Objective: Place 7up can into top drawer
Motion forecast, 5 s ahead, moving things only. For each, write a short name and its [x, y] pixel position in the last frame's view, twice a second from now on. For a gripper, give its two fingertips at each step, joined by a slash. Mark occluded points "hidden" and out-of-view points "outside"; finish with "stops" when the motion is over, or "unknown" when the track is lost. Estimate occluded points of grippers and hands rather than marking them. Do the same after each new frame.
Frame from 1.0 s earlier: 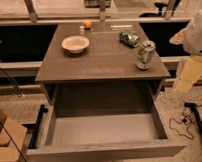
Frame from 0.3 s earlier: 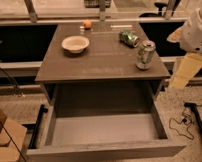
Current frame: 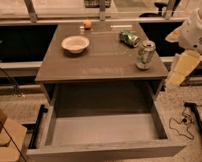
white and green 7up can: [146, 55] [146, 55] [146, 55] [146, 55] [146, 55] [140, 55] [128, 56] [125, 55] [120, 55] [119, 56] [118, 56]
gripper: [169, 86]/[166, 39] [166, 80]/[164, 38] [163, 74]/[161, 36] [154, 75]/[158, 41] [142, 73]/[149, 46] [137, 68]/[144, 49] [135, 63]/[139, 53] [134, 56]/[134, 53] [130, 56]/[130, 51] [125, 60]/[127, 46] [120, 65]/[123, 41]

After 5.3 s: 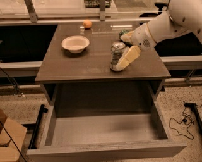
white and green 7up can: [118, 56] [114, 58] [116, 59] [123, 59] [132, 70] [130, 92] [128, 107] [126, 108] [122, 108] [119, 110] [118, 114]
gripper: [117, 68]/[121, 38] [109, 63]/[111, 45] [110, 61]/[111, 47] [116, 61]/[118, 47] [124, 73]/[125, 57] [122, 98]/[123, 79] [121, 112]/[121, 94] [118, 114]/[118, 96] [114, 114]/[115, 97] [112, 115]/[114, 99] [112, 118]/[114, 103]

